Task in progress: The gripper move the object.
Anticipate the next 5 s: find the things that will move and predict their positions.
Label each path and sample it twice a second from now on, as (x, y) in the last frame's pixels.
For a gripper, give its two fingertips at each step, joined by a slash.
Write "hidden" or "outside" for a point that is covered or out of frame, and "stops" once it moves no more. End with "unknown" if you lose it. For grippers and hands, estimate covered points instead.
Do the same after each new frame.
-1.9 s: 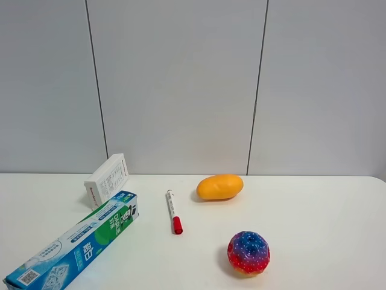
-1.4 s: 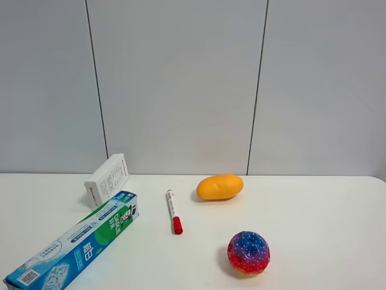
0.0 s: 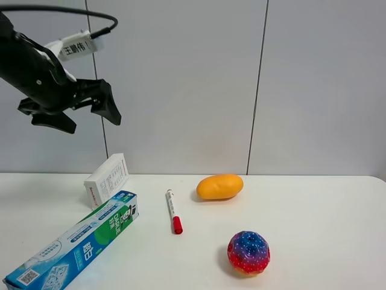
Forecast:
white printed cardboard box: (107, 181) (107, 181) (107, 181) (108, 182) (113, 180) (110, 148) (106, 107) (138, 148) (134, 199) (122, 224) (140, 237)
black robot gripper: (118, 124)/(73, 133) (129, 158)/(86, 161) (134, 173)/(94, 174) (130, 179)/(95, 178) (123, 181)/(104, 179) (117, 147)/(103, 144) (115, 103)/(97, 100) (150, 140)/(127, 137) (146, 192)/(122, 189) (136, 219)/(112, 217) (150, 236)/(127, 234)

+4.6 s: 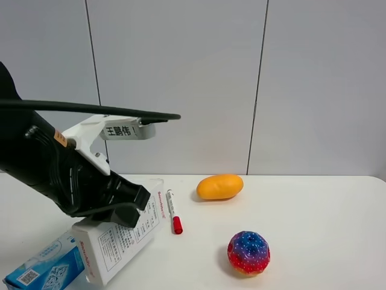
white printed cardboard box: (119, 231) (141, 241) (145, 253) (145, 256) stops
black robot gripper: (133, 227)/(109, 225) (150, 241)/(127, 238) (151, 254)/(128, 250) (151, 264)/(122, 257) (150, 260)/(109, 249) (144, 202)/(96, 196) (122, 150)/(69, 146) (81, 134)/(29, 124) outside outside outside

